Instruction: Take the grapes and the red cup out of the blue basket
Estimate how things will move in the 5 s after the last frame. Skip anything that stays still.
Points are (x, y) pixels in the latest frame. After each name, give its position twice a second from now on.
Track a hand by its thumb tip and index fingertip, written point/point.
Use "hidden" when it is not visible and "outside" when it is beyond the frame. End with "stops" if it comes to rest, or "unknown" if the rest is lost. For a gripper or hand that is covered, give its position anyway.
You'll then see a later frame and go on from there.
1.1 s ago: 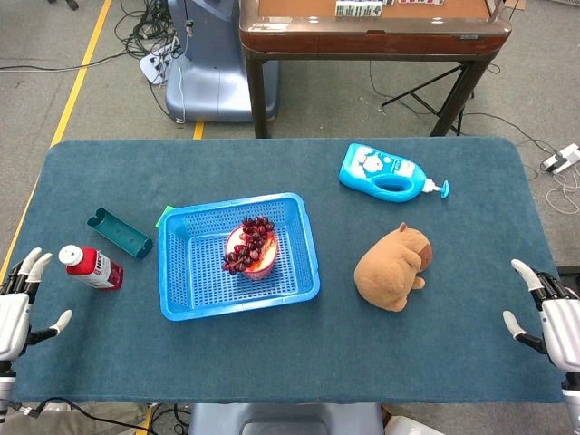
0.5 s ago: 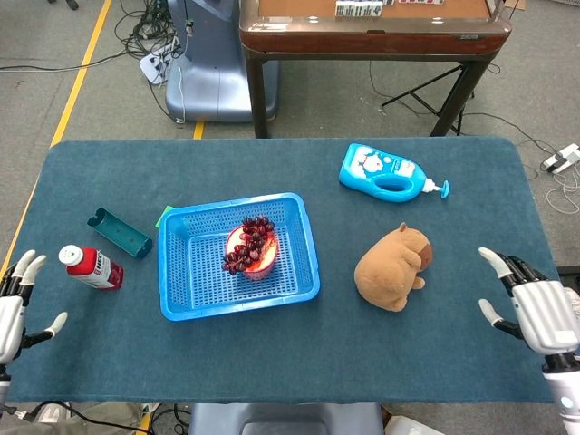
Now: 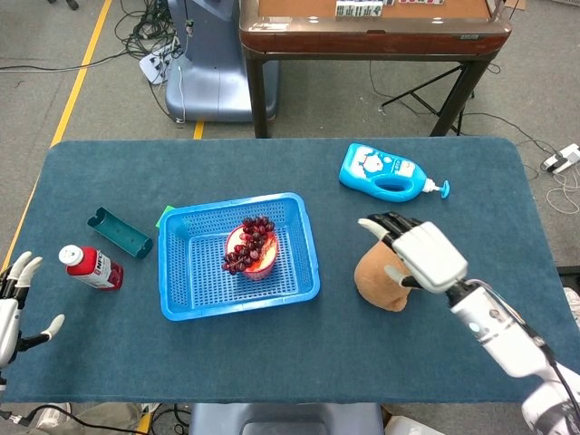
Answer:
bunch of dark red grapes: (248, 245) (248, 245) (248, 245) (250, 242) (253, 238) (325, 193) (382, 202) (378, 219) stops
left robot hand: (63, 316)/(42, 258) (64, 316)/(43, 258) (60, 316)/(37, 259) (54, 317)/(31, 260) (50, 318)/(24, 261) (53, 318)/(28, 261) (61, 317)/(38, 259) (57, 319)/(34, 261) (54, 319)/(30, 262) (48, 321)/(23, 264) (48, 321)/(23, 264)
right robot hand: (386, 267)/(359, 221) (296, 257)/(261, 220) (267, 257)/(232, 224) (257, 252)/(231, 226) (253, 245)/(239, 227) (328, 201)/(316, 179) (384, 217)/(370, 187) (366, 230)/(348, 171) (299, 264)/(275, 203) (271, 275)/(246, 217) (258, 277)/(237, 220)

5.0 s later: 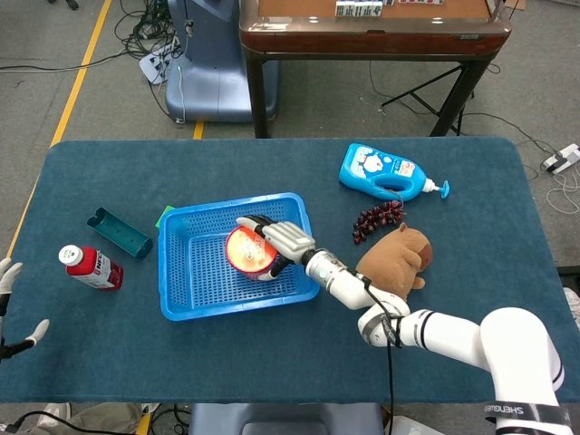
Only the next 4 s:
red cup with lid: (251, 251) (246, 253) (256, 227) (302, 193) (344, 185) (338, 194) (331, 198) (336, 202) (336, 202)
left robot hand: (48, 321)/(23, 264) (44, 323)/(18, 266) (48, 320)/(22, 264) (56, 318)/(33, 261) (63, 317)/(42, 260) (63, 319)/(43, 261) (65, 320)/(45, 262) (66, 317)/(47, 259) (70, 314)/(52, 256)
right robot hand: (258, 277)/(237, 220) (251, 275)/(232, 226) (260, 251)/(241, 196) (301, 218)/(290, 159) (338, 207)/(338, 152) (333, 212)/(335, 160) (329, 213)/(332, 159) (360, 222)/(364, 160) (420, 246)/(428, 185)

